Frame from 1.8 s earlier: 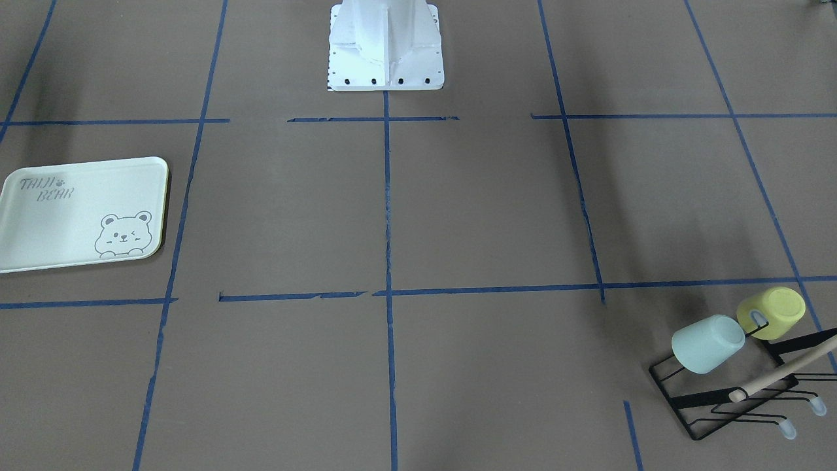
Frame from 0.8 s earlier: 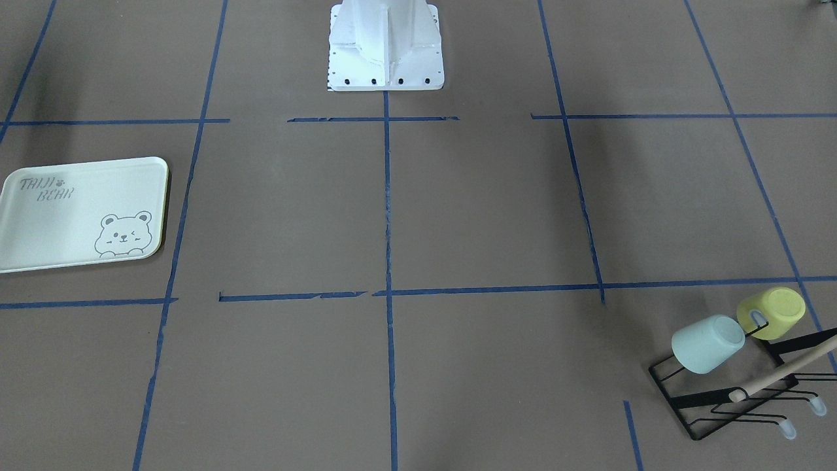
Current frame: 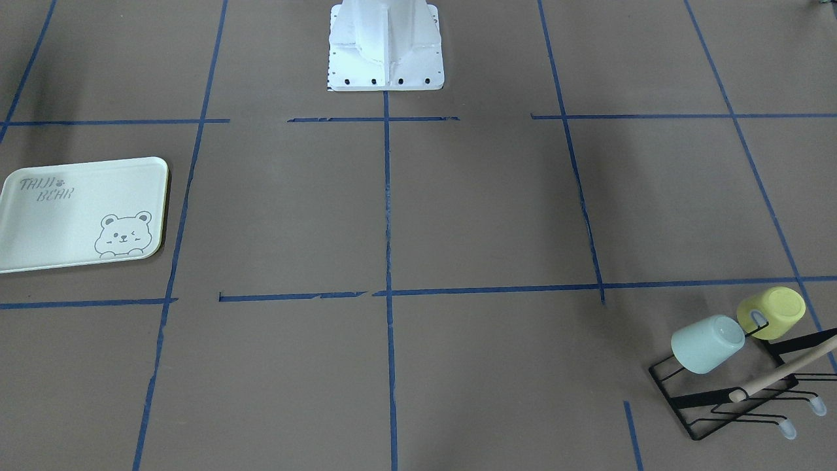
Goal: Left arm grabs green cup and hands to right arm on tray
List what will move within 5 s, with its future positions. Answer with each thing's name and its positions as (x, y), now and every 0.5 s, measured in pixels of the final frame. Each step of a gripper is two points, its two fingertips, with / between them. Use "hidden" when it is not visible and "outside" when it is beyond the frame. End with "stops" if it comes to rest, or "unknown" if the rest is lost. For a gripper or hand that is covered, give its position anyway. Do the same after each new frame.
robot's left gripper: outside outside/(787, 263) (786, 303)/(735, 306) (754, 320)/(703, 323) (747, 323)/(697, 327) (741, 332)/(690, 335) (739, 337)/(688, 341) (738, 338)/(687, 342) (739, 339)/(688, 343) (730, 343)/(694, 345) (737, 342)/(698, 343)

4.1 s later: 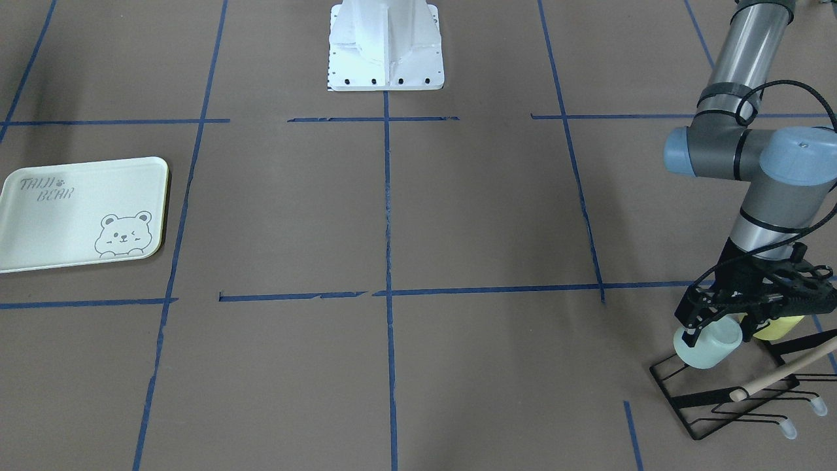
pale green cup: (708, 341) (709, 341) (710, 340) (703, 319) (694, 290) (667, 259) (585, 223) (503, 186) (429, 148) (403, 105) (390, 85)
robot's left gripper: (739, 339)/(688, 343) (731, 343)/(694, 345) (737, 341)/(699, 342) (772, 315)/(725, 316) (798, 268)/(748, 272) (693, 257)/(654, 262) (594, 236)/(563, 238) (511, 201)/(486, 198) (451, 152)/(432, 140) (423, 115)/(408, 95) (407, 92)/(394, 68)
robot's right gripper: outside outside outside outside outside outside outside (65, 169)/(26, 192) (141, 130)/(119, 161) (212, 72)/(206, 115) (265, 36)/(270, 81)

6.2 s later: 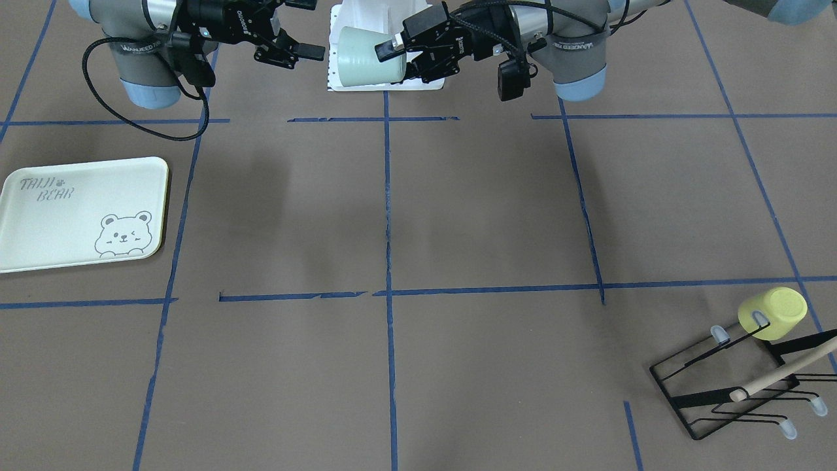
pale green cup: (370, 56) (365, 53) (361, 51) (361, 52) (361, 54) (361, 56) (358, 69) (352, 98) (312, 126) (231, 155) (149, 183)
robot's left gripper: (389, 75)/(379, 54) (381, 72)/(371, 52) (378, 70)/(368, 49) (378, 70)/(367, 50) (379, 70)/(368, 50) (380, 71)/(368, 50) (395, 91)/(380, 63) (435, 168)/(420, 154) (498, 230)/(469, 229) (605, 243)/(561, 245) (737, 214)/(677, 208)
robot's right gripper: (317, 2)/(325, 52) (320, 2)/(328, 52) (340, 15)/(346, 63) (346, 18)/(352, 63) (356, 36)/(358, 51) (358, 38)/(359, 45) (359, 39)/(359, 41) (358, 58)/(358, 60) (338, 136)/(337, 137) (285, 187)/(283, 188) (176, 181)/(174, 181)

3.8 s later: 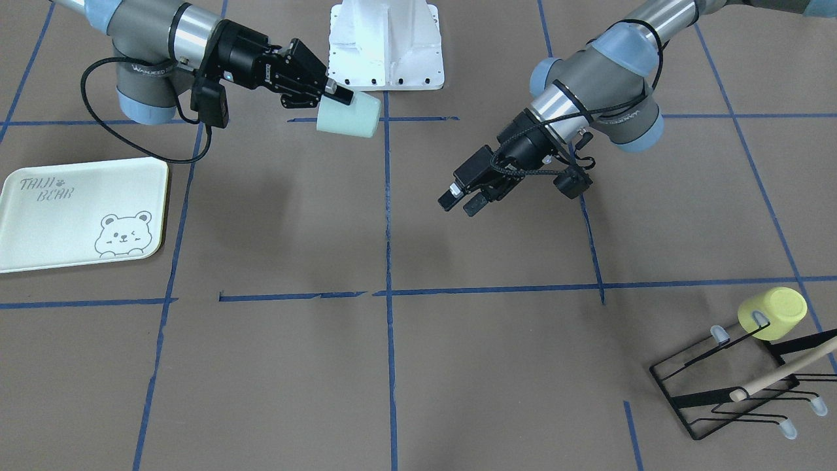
pale green cup: (348, 114) (266, 142) (184, 171) (120, 184) (74, 181) (29, 178) (31, 185) (56, 196) (69, 201) stops
robot's left gripper: (467, 211)/(444, 205) (559, 245)/(522, 248) (672, 224)/(618, 221) (815, 199)/(754, 189) outside outside stops
robot's right gripper: (351, 100)/(351, 102) (313, 174)/(312, 174) (230, 187)/(228, 187) (96, 177)/(93, 178) (19, 166)/(17, 166) (15, 162)/(12, 163) (54, 187)/(52, 187) (79, 201)/(74, 202) (100, 199)/(51, 203) (50, 185)/outside outside

